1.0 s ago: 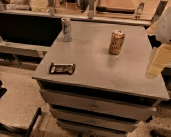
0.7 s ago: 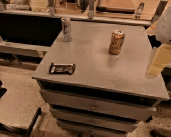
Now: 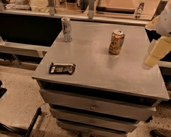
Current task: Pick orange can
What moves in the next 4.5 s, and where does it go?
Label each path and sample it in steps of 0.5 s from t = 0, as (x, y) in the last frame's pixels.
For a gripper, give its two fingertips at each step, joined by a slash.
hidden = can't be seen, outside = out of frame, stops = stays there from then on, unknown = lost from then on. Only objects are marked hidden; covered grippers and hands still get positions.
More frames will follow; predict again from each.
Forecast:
robot gripper: (146, 67)/(146, 27) (136, 50)/(143, 16) (123, 38)/(134, 11) (115, 35)/(125, 14) (110, 33)/(120, 15) (111, 37)/(121, 19) (111, 40)/(122, 24) (110, 43)/(121, 28) (108, 41)/(117, 31) (108, 39)/(114, 32)

